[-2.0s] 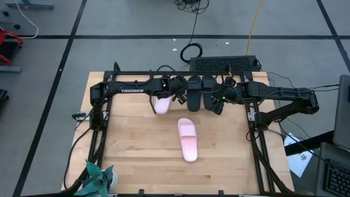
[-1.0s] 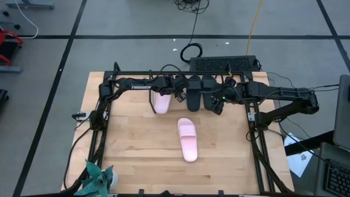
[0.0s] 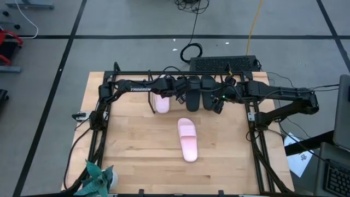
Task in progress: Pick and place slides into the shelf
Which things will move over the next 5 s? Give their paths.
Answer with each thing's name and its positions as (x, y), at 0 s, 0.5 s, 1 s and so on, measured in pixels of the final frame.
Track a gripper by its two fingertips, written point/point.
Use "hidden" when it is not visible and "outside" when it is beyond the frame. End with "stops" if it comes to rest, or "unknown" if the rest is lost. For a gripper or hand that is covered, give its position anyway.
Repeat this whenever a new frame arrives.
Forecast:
pink slide sandal: (162, 94) (161, 94) (159, 94) (158, 94) (157, 94) (155, 94) (153, 94) stops
black slide sandal: (193, 94) (193, 94) (191, 94) (190, 94) (190, 94) (188, 94) (186, 94) stops
black slide sandal: (208, 92) (208, 92) (206, 92) (205, 92) (205, 92) (203, 93) (202, 94) stops
wooden shelf with black frame: (186, 93) (185, 93) (183, 93) (183, 93) (183, 93) (180, 93) (178, 93) stops
robot's left gripper: (176, 85)/(180, 89) (175, 87)/(179, 92) (168, 88)/(171, 93) (169, 90)/(171, 96) (172, 97)/(174, 103) (171, 101)/(174, 106) (168, 103)/(170, 109) (163, 104)/(165, 110) (163, 105)/(165, 111) (156, 101)/(158, 107) (154, 100)/(156, 106)

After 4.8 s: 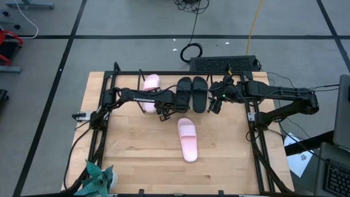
pink slide sandal: (188, 140) (188, 140) (188, 140) (188, 140) (188, 140) (188, 140) (188, 138) (187, 135) (187, 129) stops
robot's left gripper: (155, 101)/(157, 106) (153, 100)/(155, 106) (164, 98)/(167, 104) (157, 107)/(163, 113) (143, 122)/(148, 127) (138, 131)/(143, 136) stops
robot's right gripper: (208, 97)/(212, 89) (208, 97)/(212, 89) (207, 97)/(211, 89) (207, 114)/(208, 105) (199, 149)/(196, 139) (193, 144)/(191, 135) (189, 140)/(187, 131) (187, 126)/(187, 119) (186, 125)/(186, 125) (188, 138)/(188, 135) (185, 139)/(183, 132)

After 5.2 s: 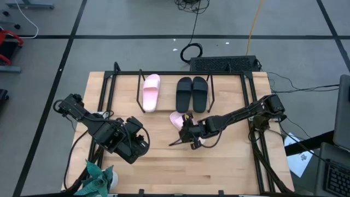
pink slide sandal: (187, 129) (187, 129) (187, 129) (186, 130) (179, 129) (170, 97) (166, 97) stops
robot's left gripper: (137, 131)/(143, 136) (137, 131)/(143, 136) (138, 130)/(143, 136) (139, 129)/(144, 135) (139, 128)/(144, 133) (137, 111)/(143, 117) (127, 90)/(132, 95) (126, 84)/(132, 89) stops
robot's right gripper: (184, 134)/(182, 127) (185, 129)/(183, 123) (183, 127)/(180, 122) (180, 125)/(180, 125) (172, 121)/(172, 121) (173, 82)/(173, 82) (166, 85)/(166, 85) (169, 81)/(169, 81) (167, 82)/(167, 82) (168, 82)/(168, 82) (167, 85)/(167, 85)

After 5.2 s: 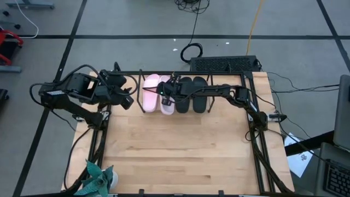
robot's right gripper: (167, 87)/(167, 85) (168, 88)/(169, 84) (169, 86)/(171, 82) (170, 85)/(171, 81) (171, 84)/(172, 80) (173, 85)/(174, 81) (169, 85)/(170, 81) (167, 87)/(169, 83) (164, 91)/(165, 86) (166, 111)/(166, 106) (167, 115)/(167, 110)

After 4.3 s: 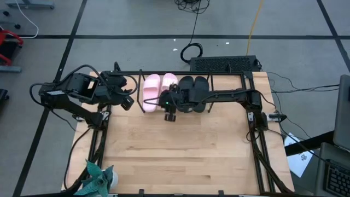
robot's right gripper: (164, 105)/(165, 100) (165, 113)/(166, 108) (167, 111)/(168, 106) (167, 111)/(167, 106) (169, 111)/(170, 106) (170, 110)/(170, 105) (170, 111)/(171, 107) stops

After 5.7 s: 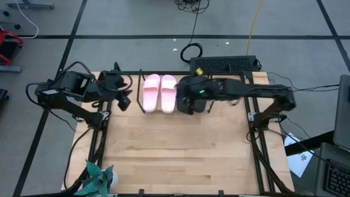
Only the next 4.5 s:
robot's left gripper: (127, 84)/(132, 90) (119, 102)/(121, 109) (107, 98)/(105, 106) (113, 118)/(108, 125) (124, 133)/(119, 140) (134, 128)/(130, 135) (127, 124)/(123, 130) (134, 130)/(130, 136) (136, 130)/(133, 136) (135, 133)/(132, 139)
robot's right gripper: (175, 97)/(176, 91) (210, 85)/(211, 79) (230, 97)/(231, 92) (232, 103)/(232, 99) (227, 110)/(226, 106) (236, 108)/(235, 103) (226, 113)/(225, 109) (222, 115)/(222, 111) (218, 118)/(218, 114) (219, 116)/(219, 112)

